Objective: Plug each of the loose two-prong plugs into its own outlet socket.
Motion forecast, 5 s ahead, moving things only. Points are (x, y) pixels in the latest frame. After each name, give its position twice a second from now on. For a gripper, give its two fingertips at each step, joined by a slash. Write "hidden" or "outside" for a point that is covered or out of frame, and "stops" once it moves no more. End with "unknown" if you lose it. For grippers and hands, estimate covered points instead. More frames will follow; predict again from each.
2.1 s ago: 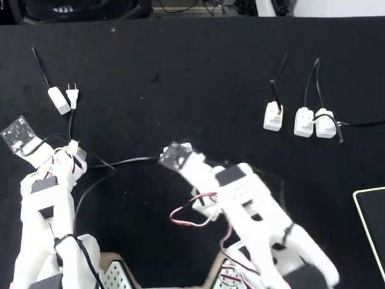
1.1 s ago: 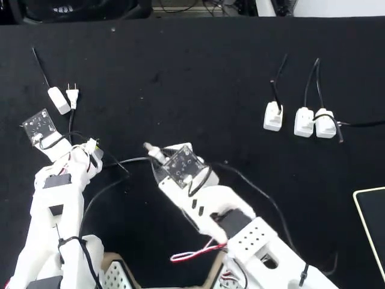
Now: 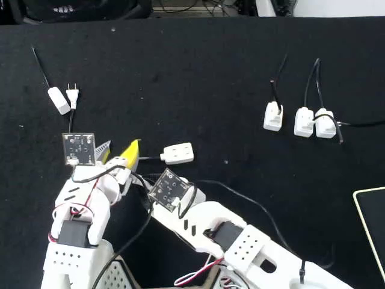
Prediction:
white two-prong plug: (140, 181) (141, 181) (143, 180) (152, 178) (171, 167) hidden hidden hidden hidden hidden hidden
left gripper: (111, 141)/(138, 140) (114, 145)/(141, 146) (113, 145)/(140, 145) (100, 145)/(127, 142) (79, 147)/(104, 137) (76, 150)/(100, 139) stops
right gripper: (137, 184)/(143, 176) (137, 183)/(143, 175) (137, 182)/(144, 174) (144, 180)/(151, 171) (165, 171)/(172, 163) (180, 156)/(187, 151) (181, 151)/(190, 147) stops

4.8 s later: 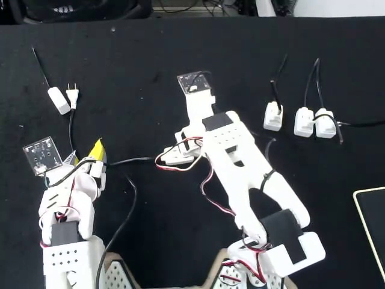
white outlet socket: (178, 155) (179, 155) (179, 156) (177, 157) (177, 157) (177, 156) (177, 156) (181, 152) (206, 137) (231, 121) (249, 112)
left gripper: (76, 150)/(100, 139) (76, 150)/(100, 139) (76, 150)/(100, 139) (76, 150)/(100, 139) (76, 150)/(100, 139) (74, 150)/(99, 139) (70, 151)/(94, 139) (65, 152)/(88, 140) stops
right gripper: (182, 152)/(190, 149) (183, 152)/(191, 149) (181, 153)/(190, 150) (179, 154)/(187, 151) (178, 154)/(187, 150) (175, 155)/(189, 148) (175, 160)/(186, 144) (182, 161)/(185, 143) (204, 143)/(212, 131) (225, 124)/(239, 119) (241, 113)/(259, 112)

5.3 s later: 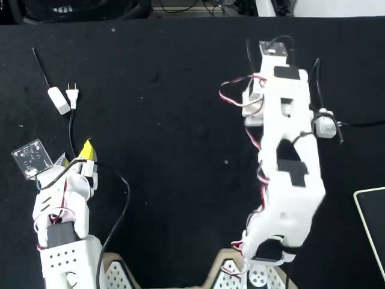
left gripper: (65, 152)/(88, 140) (65, 152)/(88, 140) (65, 152)/(88, 140) (65, 152)/(88, 140) (65, 152)/(88, 140) (63, 157)/(87, 144) (50, 135)/(75, 124) (44, 117)/(69, 108) (47, 105)/(71, 98) (49, 101)/(71, 94) (37, 109)/(53, 104)
right gripper: (245, 113)/(263, 112) (244, 113)/(263, 112) (241, 107)/(263, 107) (239, 85)/(263, 85) (210, 122)/(232, 117) (183, 173)/(203, 163) (183, 176)/(202, 164) stops

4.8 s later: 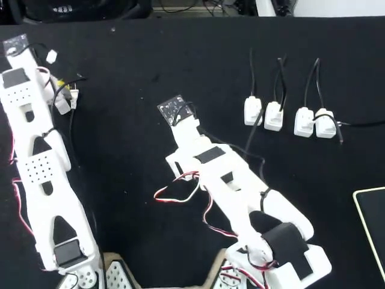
white outlet socket: (59, 101) hidden (39, 120) (65, 131) (102, 160) (98, 171) (102, 172) (109, 172) (115, 173) (115, 173) (137, 191)
left gripper: (51, 104)/(70, 96) (28, 115)/(43, 111) (33, 120)/(48, 117) (59, 130)/(75, 129) (96, 157)/(114, 158) (83, 167)/(107, 164) (81, 174)/(106, 171) (82, 182)/(108, 181) (84, 190)/(109, 190) (77, 158)/(92, 154) (101, 181)/(124, 181)
right gripper: (182, 177)/(201, 165) (182, 177)/(201, 165) (182, 177)/(201, 165) (184, 175)/(203, 164) (190, 172)/(210, 162) (190, 172)/(210, 162) (193, 171)/(213, 161) (197, 169)/(217, 159) (200, 167)/(221, 158) stops

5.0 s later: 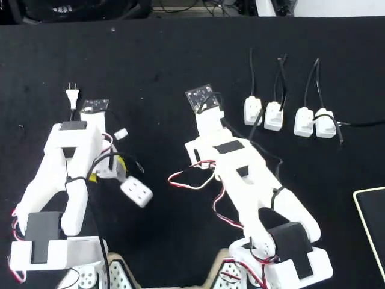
white outlet socket: (137, 191) (137, 194) (146, 183) (164, 171) stops
white two-prong plug: (72, 97) (72, 97) (72, 97) (72, 97) (72, 97) hidden hidden hidden (73, 101) (77, 109) hidden
left gripper: (101, 181)/(124, 181) (100, 188)/(119, 193) (140, 191)/(150, 193) (146, 174)/(158, 177) (104, 143)/(122, 144) (66, 112)/(89, 112) (63, 101)/(84, 101) (65, 100)/(81, 99) (67, 103)/(81, 103) (73, 107)/(86, 108) (106, 126)/(119, 127)
right gripper: (200, 167)/(221, 158) (200, 167)/(221, 158) (217, 161)/(239, 157) (217, 161)/(239, 157) (217, 161)/(239, 157) (216, 162)/(239, 157) stops

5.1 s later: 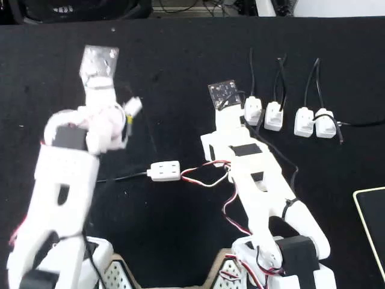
white two-prong plug: hidden hidden (176, 172) (182, 187) (181, 187) (181, 187) (181, 187) (184, 183) (186, 178) stops
left gripper: (114, 131)/(127, 132) (148, 151)/(161, 156) (161, 171)/(179, 177) (131, 171)/(156, 173) (102, 154)/(128, 151) stops
right gripper: (215, 164)/(237, 158) (220, 164)/(243, 161) (223, 164)/(247, 162) (209, 171)/(232, 167) (187, 186)/(208, 178) (185, 193)/(205, 185) (184, 200)/(202, 191) (195, 193)/(213, 185) (205, 185)/(224, 179) (191, 188)/(210, 182) (182, 190)/(201, 184)

